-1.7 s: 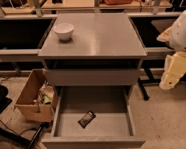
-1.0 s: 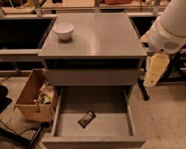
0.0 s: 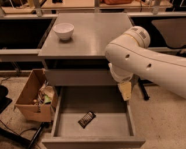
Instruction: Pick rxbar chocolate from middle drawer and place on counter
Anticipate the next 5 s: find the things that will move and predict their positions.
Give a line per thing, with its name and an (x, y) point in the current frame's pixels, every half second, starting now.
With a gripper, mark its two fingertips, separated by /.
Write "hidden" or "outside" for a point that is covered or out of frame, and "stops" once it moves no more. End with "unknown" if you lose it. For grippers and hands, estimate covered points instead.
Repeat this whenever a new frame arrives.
robot gripper with yellow fingers: (109, 65)/(127, 100) (107, 67)/(125, 100) (97, 78)/(117, 107) (85, 93)/(107, 116) (82, 100)/(103, 120) (81, 105)/(100, 122) (79, 111)/(95, 125) (79, 116)/(91, 127) (81, 117)/(90, 125) (83, 118)/(88, 124) (83, 119)/(87, 125)

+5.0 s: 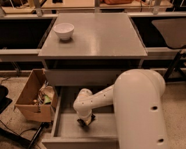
black rxbar chocolate bar: (86, 119) (86, 120) (90, 106) (96, 90) (101, 82) (110, 62) (113, 44) (111, 36) (109, 35) (107, 35) (105, 41)
robot gripper with yellow fingers: (83, 119)/(87, 125) (82, 120)/(87, 127) (85, 106)/(91, 115) (90, 90)/(98, 99) (93, 82)/(102, 92) (102, 61)/(112, 70) (106, 43)/(117, 51) (104, 34)/(114, 42) (102, 33)/(112, 41) (101, 32)/(110, 40) (100, 30)/(112, 42)

